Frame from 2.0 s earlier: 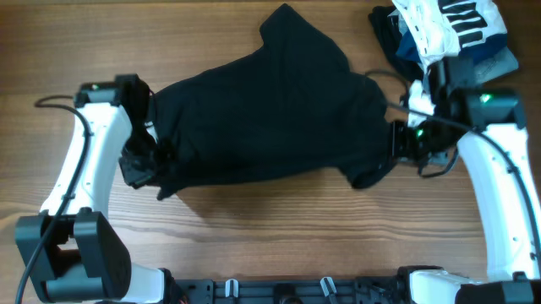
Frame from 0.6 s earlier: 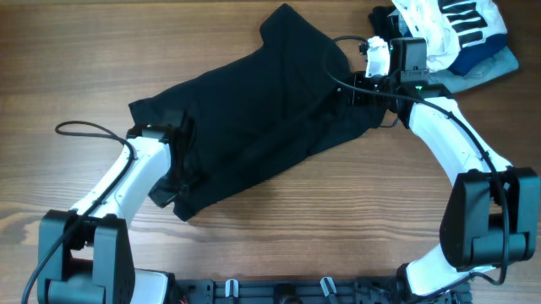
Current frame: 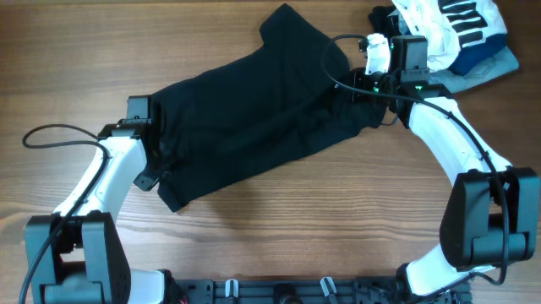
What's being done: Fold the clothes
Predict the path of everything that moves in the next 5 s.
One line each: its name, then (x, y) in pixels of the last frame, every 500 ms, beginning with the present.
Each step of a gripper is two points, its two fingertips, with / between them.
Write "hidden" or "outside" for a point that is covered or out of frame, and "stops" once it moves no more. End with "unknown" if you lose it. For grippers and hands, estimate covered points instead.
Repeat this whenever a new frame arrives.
black t-shirt: (262, 117) (262, 115) (262, 115) (269, 117) (282, 120) (289, 126) stops
robot's left gripper: (156, 173)/(156, 173) (146, 167)/(162, 153) (129, 146)/(166, 120) (185, 162)/(216, 146) (164, 156)/(201, 137) (162, 156)/(200, 139) (131, 73)/(172, 55) (154, 90)/(187, 76) (157, 90)/(186, 79) (172, 87)/(173, 87) (172, 100)/(173, 100)
robot's right gripper: (344, 79)/(344, 79) (339, 73)/(348, 71) (353, 67)/(388, 64) (344, 91)/(345, 90) (374, 133)/(374, 133) (393, 135)/(406, 138) (378, 20)/(409, 15) (348, 34)/(374, 27) (344, 38)/(369, 31) (342, 34)/(365, 28) (324, 35)/(345, 32)

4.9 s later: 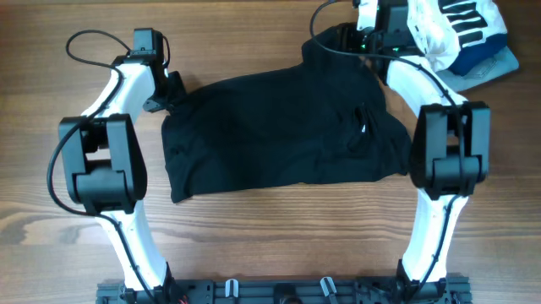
black t-shirt: (290, 127) (290, 127) (286, 131) (286, 136) (292, 143) (299, 150) (303, 154) (304, 153) (265, 152) (255, 152) (265, 151)
robot's left gripper: (173, 100)/(173, 100) (173, 102)/(173, 102) (161, 100)/(161, 100) (159, 111)/(160, 111) (160, 156)/(177, 152) (157, 173)/(186, 162) (181, 169)/(192, 164) (194, 164)/(194, 164) (140, 150)/(141, 149) (155, 148)/(156, 148) (221, 141)/(232, 138)
robot's right gripper: (333, 30)/(353, 27) (324, 42)/(331, 43) (345, 42)/(345, 42) (362, 90)/(362, 90) (371, 137)/(394, 138) (360, 107)/(385, 108) (366, 70)/(391, 67) (394, 80)/(422, 74) (396, 77)/(428, 70) (376, 73)/(405, 68) (366, 75)/(393, 71)

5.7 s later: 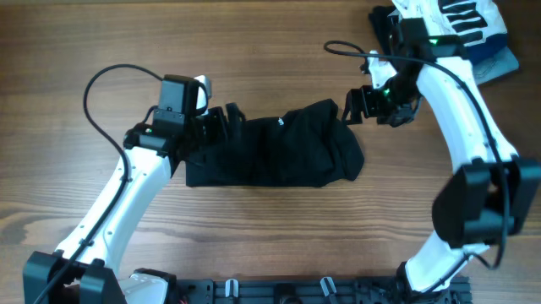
black t-shirt: (279, 150) (279, 150) (297, 144) (301, 143) (300, 144) (300, 144) (301, 143) (302, 142) (300, 140) (294, 137) (308, 134)
robot's left gripper: (206, 128)/(243, 118) (196, 132)/(232, 122) (196, 132)/(232, 122) (179, 133)/(218, 123) (135, 138)/(173, 119) (135, 138)/(173, 119) (135, 138)/(173, 119) (134, 138)/(172, 119) (93, 152)/(127, 125) (88, 158)/(121, 129) (89, 159)/(122, 130)
robot's right gripper: (344, 122)/(377, 122) (340, 138)/(367, 147) (355, 133)/(355, 133) (358, 102)/(358, 102) (272, 141)/(279, 138) (255, 142)/(275, 129) (314, 106)/(332, 102) (289, 131)/(310, 124) (264, 162)/(293, 144) (256, 151)/(286, 132) (280, 134)/(281, 134)

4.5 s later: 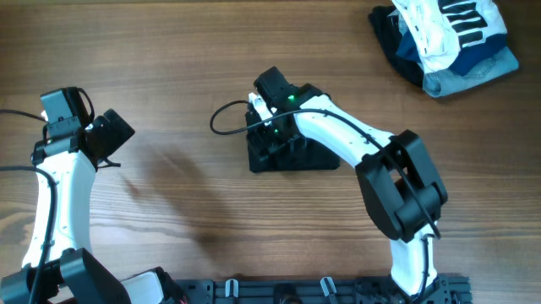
black t-shirt: (294, 137) (308, 134) (367, 83) hidden (517, 7) (488, 4) (457, 6) (445, 11) (442, 13) (440, 14) (441, 20)
white printed shirt: (448, 27) (448, 27) (448, 27) (448, 27) (448, 27) (444, 29) (429, 34) (425, 35) (424, 35) (423, 35) (420, 40)
robot's left gripper: (88, 158)/(121, 129) (89, 159)/(122, 130) (89, 159)/(122, 130) (89, 159)/(122, 130) (87, 153)/(120, 124) (87, 152)/(120, 124) (87, 152)/(119, 123) (89, 152)/(121, 123) (92, 151)/(124, 122) (97, 149)/(128, 120) (98, 148)/(129, 120)
robot's right gripper: (256, 151)/(286, 132) (280, 134)/(281, 134) (357, 50)/(359, 50) outside outside outside (409, 12)/(410, 11) (401, 5)/outside outside (433, 14)/(465, 12) (441, 23)/(482, 21)

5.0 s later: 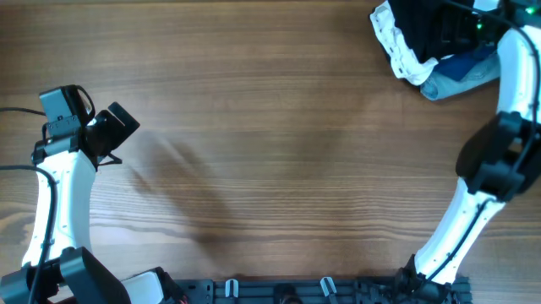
robot's left gripper: (98, 148)/(129, 120) (98, 148)/(129, 120) (98, 148)/(129, 120) (99, 148)/(129, 119) (99, 148)/(130, 119) (99, 148)/(129, 119) (99, 148)/(129, 119) (99, 148)/(129, 119) (99, 148)/(129, 119) (95, 130)/(133, 107) (107, 160)/(147, 145)
robot's right gripper: (441, 23)/(482, 21) outside outside (437, 2)/outside (390, 113)/(444, 100) (377, 152)/(427, 141) (374, 159)/(422, 148) stops

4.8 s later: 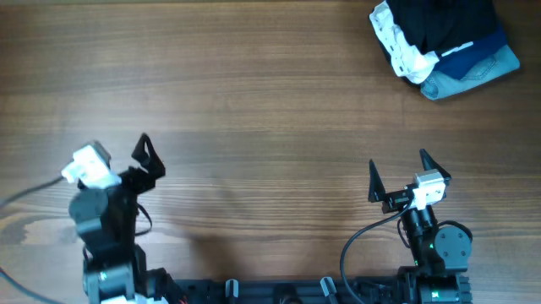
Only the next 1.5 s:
robot's left gripper: (106, 153)/(144, 136) (107, 164)/(148, 151) (115, 169)/(154, 156) (115, 169)/(154, 156)

